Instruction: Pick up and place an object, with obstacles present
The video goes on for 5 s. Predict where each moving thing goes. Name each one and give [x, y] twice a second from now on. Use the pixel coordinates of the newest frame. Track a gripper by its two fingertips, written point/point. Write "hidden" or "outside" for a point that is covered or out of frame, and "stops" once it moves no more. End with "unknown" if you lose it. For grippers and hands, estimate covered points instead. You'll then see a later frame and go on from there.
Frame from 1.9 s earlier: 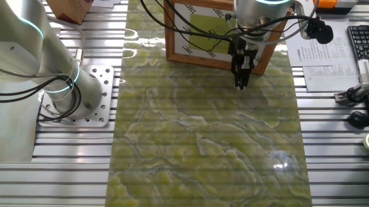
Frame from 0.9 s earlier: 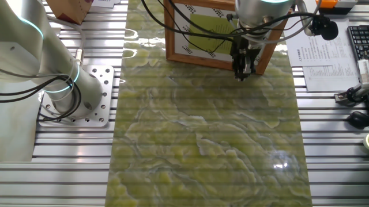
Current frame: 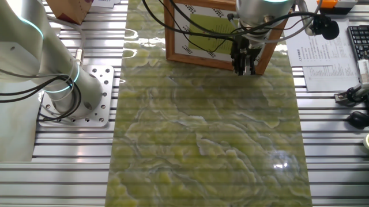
gripper: [237, 71]/[237, 71] [237, 71]/[237, 71] [237, 71]/[237, 71] [237, 71]/[237, 71] [237, 71]/[237, 71] [237, 71]/[237, 71] [237, 71]/[237, 71] [237, 71]/[237, 71] [238, 65]/[238, 65] [238, 57]/[238, 57] [238, 56]/[238, 56]

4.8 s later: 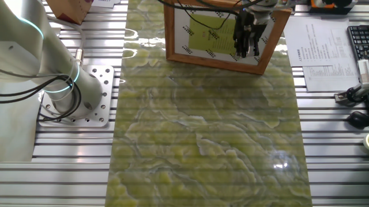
gripper: [239, 56]/[239, 56] [239, 56]/[239, 56] [237, 43]/[237, 43] [233, 19]/[233, 19] [236, 4]/[236, 4] [236, 5]/[236, 5] outside outside outside outside outside

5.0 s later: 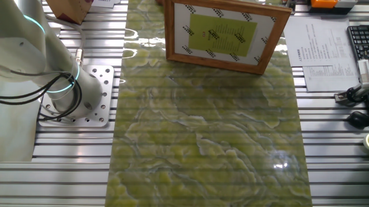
gripper: outside outside outside outside outside outside outside outside/[217, 1] outside/[217, 3] [215, 3]/[217, 11] [214, 3]/[215, 11]

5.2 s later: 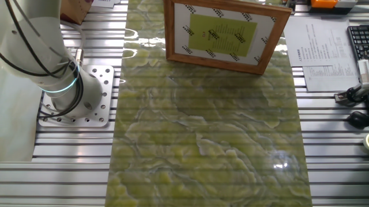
gripper: [214, 3]/[215, 11] [213, 6]/[213, 14] [213, 7]/[214, 12] [214, 3]/[215, 6] outside outside outside outside outside outside outside

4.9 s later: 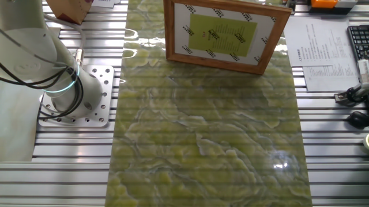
gripper: outside outside outside outside outside outside outside outside outside [253, 1]/[256, 6] [259, 18]/[261, 23]

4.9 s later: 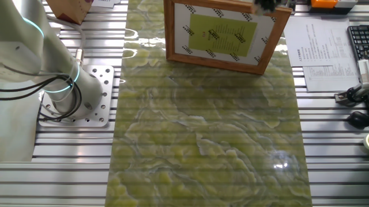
small wooden block: [256, 9] [261, 39] [264, 61] [264, 68] [264, 68] [263, 69] [263, 76] [263, 96] [267, 111] [267, 118] [265, 122]
gripper: [257, 14]/[260, 19] [261, 39]/[264, 44] [264, 59]/[267, 65] [265, 65]/[267, 70] [264, 66]/[266, 71] [266, 65]/[267, 71] [263, 70]/[265, 76] [266, 96]/[268, 102] [268, 108]/[270, 114] [265, 116]/[266, 121] [265, 119]/[266, 125]

